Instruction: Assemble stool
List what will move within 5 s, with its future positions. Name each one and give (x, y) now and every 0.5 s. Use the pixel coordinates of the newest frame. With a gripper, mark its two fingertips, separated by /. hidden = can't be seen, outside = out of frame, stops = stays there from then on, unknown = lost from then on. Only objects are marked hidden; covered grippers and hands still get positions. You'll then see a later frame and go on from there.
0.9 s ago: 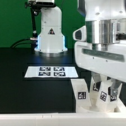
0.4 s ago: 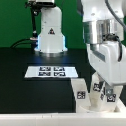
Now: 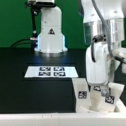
white stool leg: (111, 97) (110, 96) (110, 96) (110, 96) (110, 96) (110, 96) (110, 96) (109, 96) (104, 96) (99, 97) (92, 97)
gripper: (109, 90)/(106, 95) (105, 84)/(110, 92) (102, 80)/(121, 85) (101, 81)/outside (104, 83)/outside (103, 84)/(122, 79) (107, 94)/(113, 85) (106, 96)/(111, 89) (97, 93)/(107, 91) (92, 92)/(105, 92) (87, 92)/(101, 94)

